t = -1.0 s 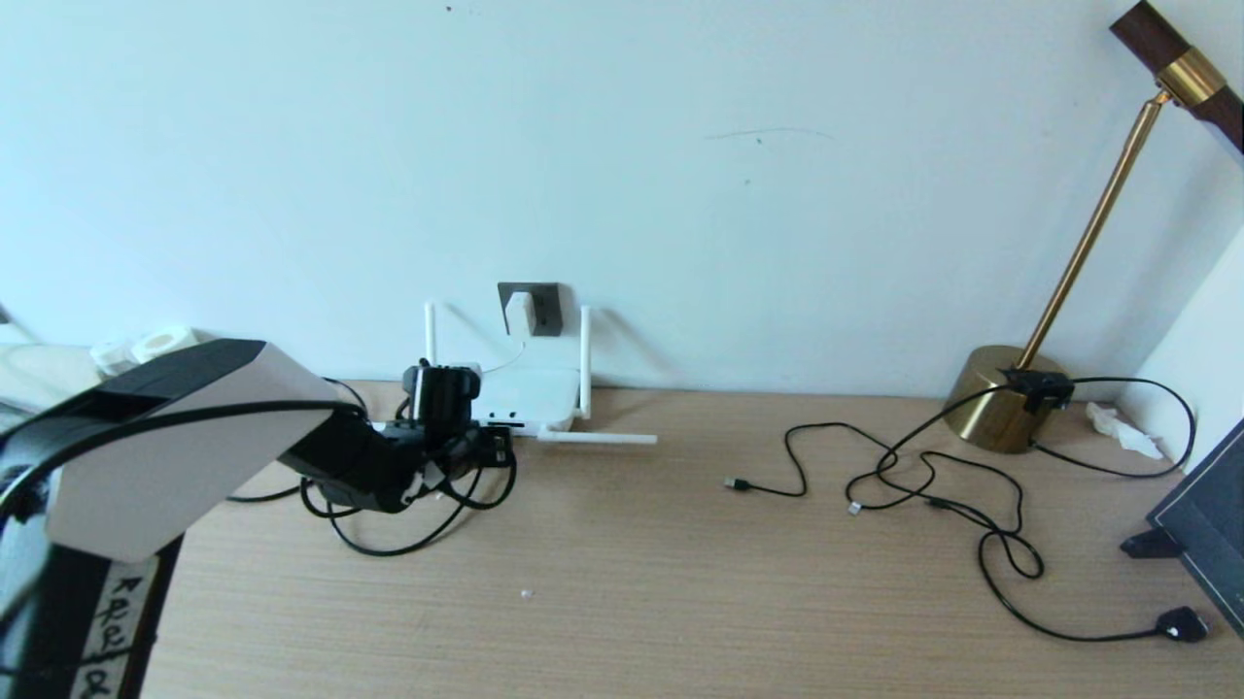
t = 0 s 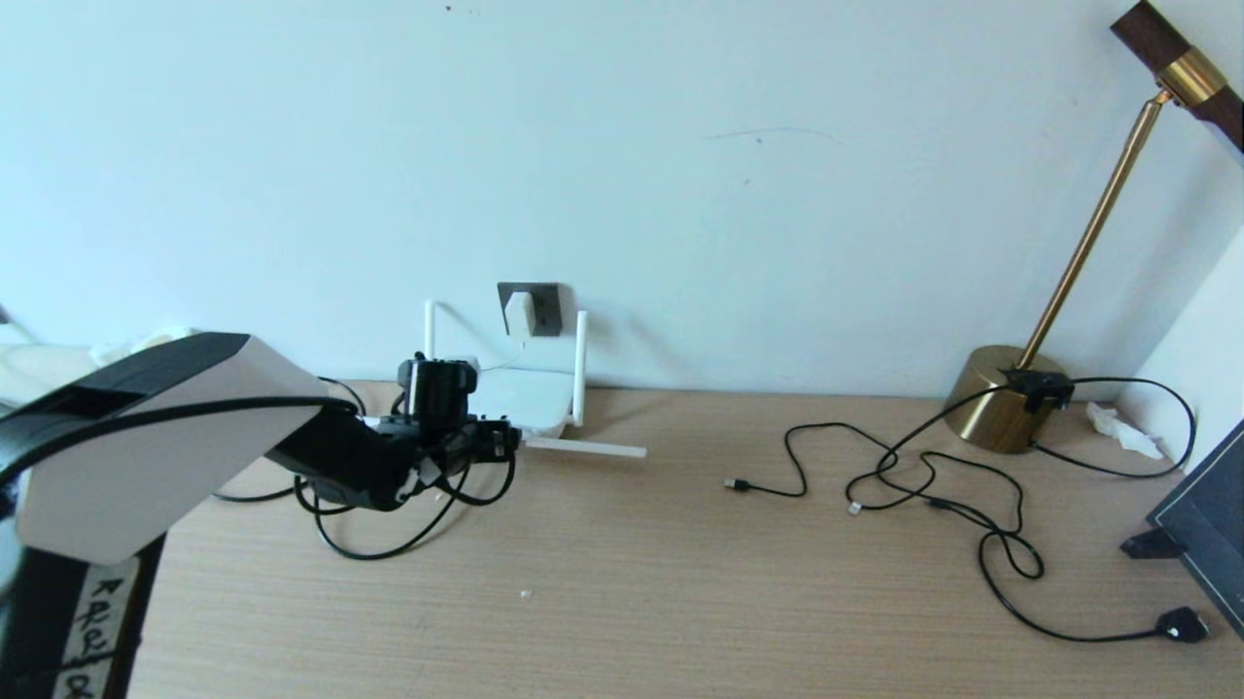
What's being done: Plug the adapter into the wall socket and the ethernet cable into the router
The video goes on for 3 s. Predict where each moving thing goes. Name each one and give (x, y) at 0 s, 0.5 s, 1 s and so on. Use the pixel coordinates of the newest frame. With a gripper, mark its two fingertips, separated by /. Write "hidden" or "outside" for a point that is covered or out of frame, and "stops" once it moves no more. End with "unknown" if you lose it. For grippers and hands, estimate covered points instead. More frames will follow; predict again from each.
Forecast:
robot's left gripper: (450, 428)/(512, 430) (457, 433)/(511, 437) (345, 311)/(349, 311) (41, 647)/(46, 647) outside outside outside

